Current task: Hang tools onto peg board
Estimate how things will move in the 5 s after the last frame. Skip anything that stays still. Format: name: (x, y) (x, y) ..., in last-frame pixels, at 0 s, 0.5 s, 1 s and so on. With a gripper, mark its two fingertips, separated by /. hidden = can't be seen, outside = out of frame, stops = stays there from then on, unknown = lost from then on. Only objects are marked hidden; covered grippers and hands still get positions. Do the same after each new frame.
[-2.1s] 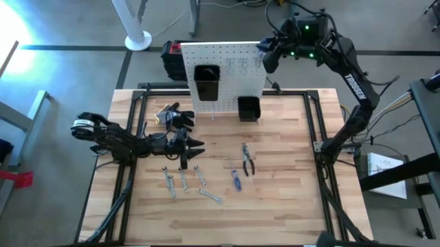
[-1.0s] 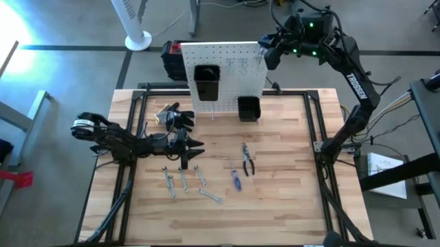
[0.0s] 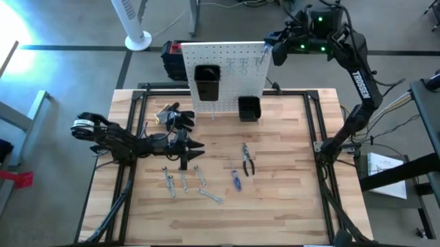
blue-handled screwdriver: (266, 49) (266, 52) (258, 59) stops
robot's right gripper: (266, 39)/(268, 36) (266, 42)/(268, 40) (257, 49)/(259, 46) (254, 51)/(256, 49) (255, 54)/(257, 50) (260, 48)/(266, 41) (280, 38)/(287, 31) (283, 62)/(288, 56) (276, 88)/(280, 83) (271, 106)/(273, 101) (261, 127)/(261, 125)

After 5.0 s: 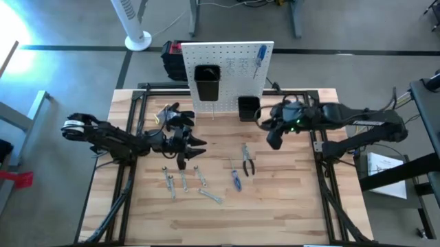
blue-handled screwdriver: (235, 176) (235, 176) (235, 176) (235, 176) (235, 176) (235, 176) (236, 175) (239, 175) (242, 174) stops
robot's left gripper: (207, 144)/(206, 151) (206, 148)/(206, 154) (197, 147)/(197, 153) (191, 153)/(191, 158) (196, 156)/(197, 162) (205, 160)/(206, 165) stops
robot's right gripper: (261, 127)/(261, 125) (252, 147)/(252, 146) (244, 156)/(244, 155) (234, 164)/(234, 163) (235, 173)/(236, 170) (233, 178)/(239, 172) (235, 179)/(239, 174) (238, 177)/(240, 175) (239, 177)/(240, 175) (242, 177)/(242, 175) (244, 177)/(245, 171)

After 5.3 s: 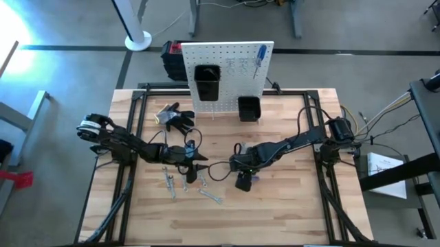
blue-handled screwdriver: (245, 174) (245, 174) (245, 174) hidden hidden hidden hidden (235, 169) (234, 168) (234, 166) (230, 158)
robot's left gripper: (208, 160)/(209, 167) (208, 161)/(208, 167) (208, 161)/(209, 167) (212, 160)/(212, 166) (215, 160)/(215, 167) (214, 155)/(215, 161) (218, 162)/(217, 169) (220, 164)/(220, 171) (220, 168)/(220, 169) (219, 170)/(219, 170) (215, 165)/(215, 165)
robot's right gripper: (241, 179)/(244, 171) (244, 179)/(246, 171) (244, 178)/(246, 171) (244, 176)/(245, 173) (244, 176)/(244, 173) (235, 175)/(235, 173) (229, 173)/(229, 170) (231, 170)/(231, 167) (232, 169)/(232, 167) (233, 171)/(232, 166) (236, 153)/(240, 141)

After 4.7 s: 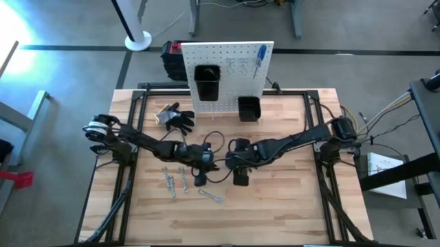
blue-handled screwdriver: (234, 166) (228, 152) (222, 138) (226, 139) (235, 121) (243, 103) (247, 84) (250, 66) (252, 52) (249, 56) (245, 60)
robot's left gripper: (219, 170)/(219, 170) (211, 155)/(211, 155) (213, 146)/(213, 146) (216, 147)/(216, 147) (217, 150)/(217, 150) (217, 154)/(217, 154) stops
robot's right gripper: (232, 168)/(233, 159) (237, 146)/(241, 136) (238, 143)/(238, 137) (231, 137)/(231, 132) (229, 134)/(229, 132) (242, 95)/(244, 91) (247, 51)/(249, 48) (255, 41)/(257, 38) (247, 46)/(249, 43) (248, 51)/(250, 48) (241, 57)/(245, 51)

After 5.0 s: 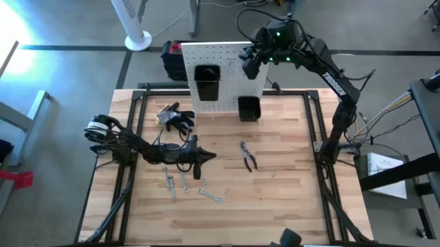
robot's left gripper: (216, 156)/(216, 156) (216, 156)/(216, 156) (216, 156)/(216, 156) (216, 156)/(216, 156) (216, 156)/(216, 156) (216, 155)/(216, 155) (216, 155)/(216, 155) (216, 155)/(216, 155) (214, 155)/(214, 155) (204, 156)/(204, 156) (191, 170)/(191, 170)
robot's right gripper: (241, 57)/(245, 51) (243, 57)/(250, 46) (270, 44)/(279, 37) (266, 44)/(271, 41) (260, 45)/(263, 43) (256, 52)/(258, 49) (257, 52)/(261, 48) (266, 42)/(272, 36) (275, 65)/(279, 60) (271, 95)/(271, 94) (255, 129)/(255, 129)

